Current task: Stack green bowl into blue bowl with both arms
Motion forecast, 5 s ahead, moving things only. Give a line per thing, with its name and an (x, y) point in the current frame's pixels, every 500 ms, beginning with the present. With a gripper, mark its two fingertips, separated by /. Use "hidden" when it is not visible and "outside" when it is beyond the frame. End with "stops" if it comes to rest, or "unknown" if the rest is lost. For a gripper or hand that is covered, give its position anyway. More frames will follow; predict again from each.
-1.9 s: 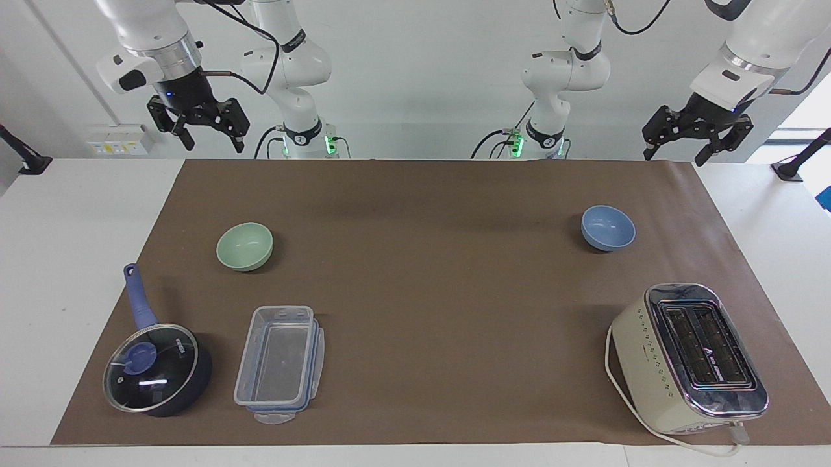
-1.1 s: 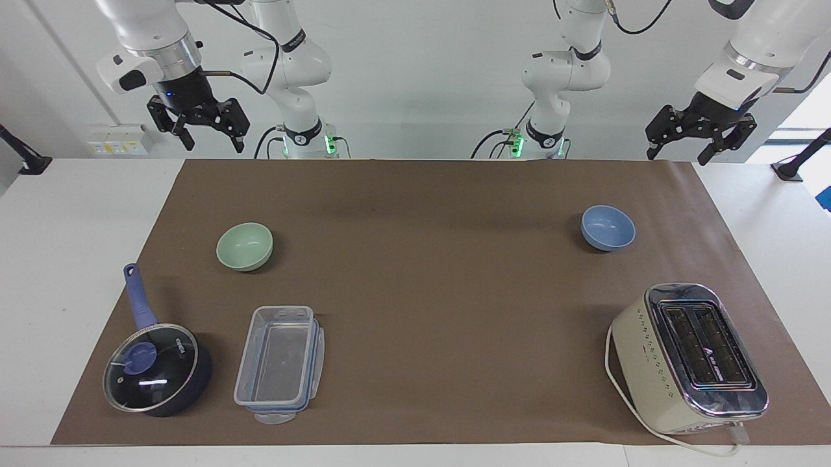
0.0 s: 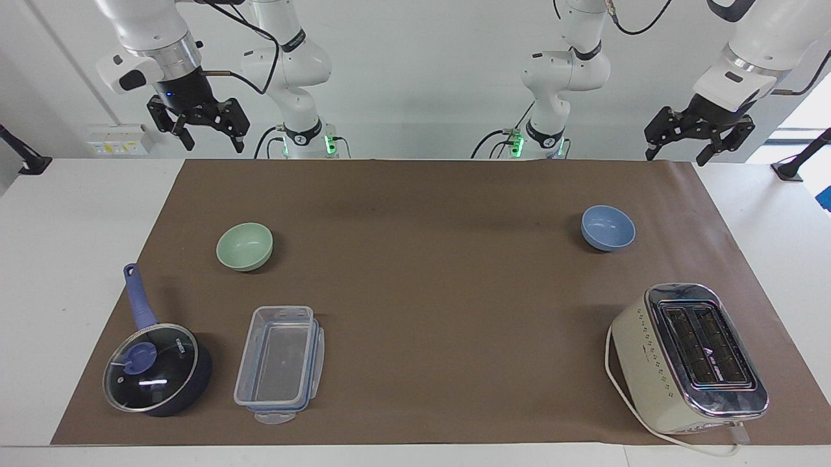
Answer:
robot's left gripper: (653, 157)/(700, 161) (653, 157)/(700, 161) (653, 157)/(700, 161) (648, 155)/(695, 160) (659, 169)/(704, 173) (663, 195)/(703, 200) (652, 217)/(686, 222) (639, 235)/(665, 239) (627, 236)/(645, 239) (622, 231)/(636, 233) (623, 227)/(624, 227)

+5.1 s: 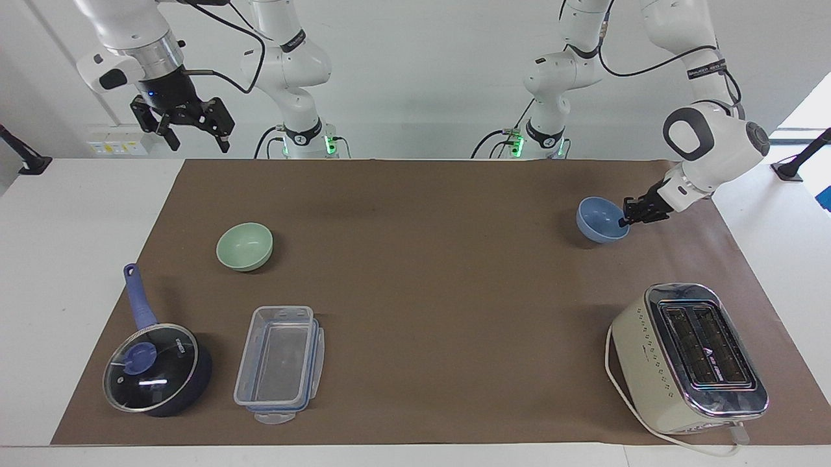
blue bowl: (602, 221) (550, 218) (472, 219) (431, 219) stops
green bowl: (244, 246) (244, 246) (244, 246) (244, 246) (244, 246) (244, 246) (246, 249) (252, 246) (293, 229) (368, 216) (412, 204)
robot's left gripper: (622, 225)/(623, 226) (574, 224)/(576, 224) (493, 221)/(494, 221) (451, 221)/(453, 221) (440, 219)/(449, 219) (431, 216)/(459, 218) (470, 214)/(504, 216) (559, 212)/(599, 218) (621, 192)/(667, 197) (653, 182)/(700, 187) (657, 177)/(705, 182)
robot's right gripper: (178, 147)/(225, 149) (178, 150)/(225, 152) (182, 174)/(227, 176) (184, 217)/(226, 216) (192, 239)/(230, 237) (203, 251)/(238, 248) (218, 254)/(227, 253) (221, 253)/(222, 253) (255, 240)/(257, 239) (343, 222)/(345, 222) (389, 210)/(391, 209)

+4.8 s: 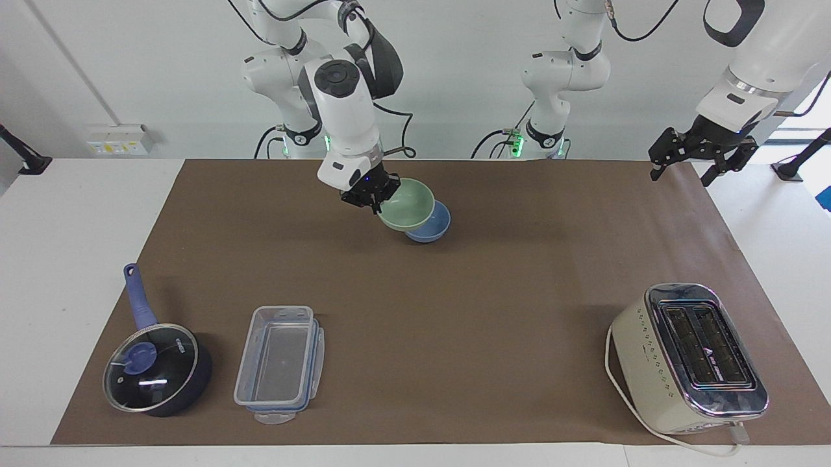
green bowl: (405, 205) (419, 204) (428, 205) (427, 209) (426, 213) stops
robot's right gripper: (375, 212)/(377, 212) (393, 210)/(394, 210) (403, 212)/(405, 212) (402, 216)/(404, 216) (401, 220)/(403, 220) (400, 219)/(403, 218) (390, 220)/(420, 212) (361, 213)/(399, 205) (281, 190)/(324, 188) (223, 172)/(269, 176) (177, 131)/(223, 137)

